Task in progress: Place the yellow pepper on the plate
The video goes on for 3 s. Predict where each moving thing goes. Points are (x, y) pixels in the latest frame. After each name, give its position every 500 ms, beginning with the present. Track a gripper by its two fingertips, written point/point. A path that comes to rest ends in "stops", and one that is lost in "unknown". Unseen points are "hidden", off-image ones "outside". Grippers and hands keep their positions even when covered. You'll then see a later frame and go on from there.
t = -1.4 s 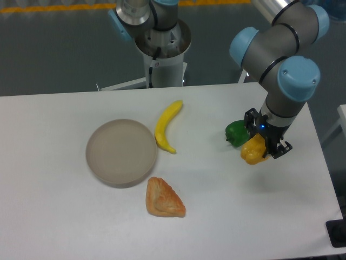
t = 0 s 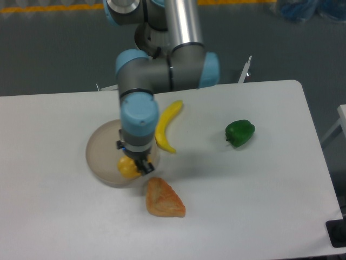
yellow pepper: (130, 166) (122, 155) (120, 150) stops
black two-finger gripper: (128, 158)/(143, 173) (117, 146)/(136, 165) (137, 141)/(157, 161) (178, 139)/(196, 160) (200, 137)/(219, 158) (222, 135)/(242, 157) (237, 133)/(257, 155)

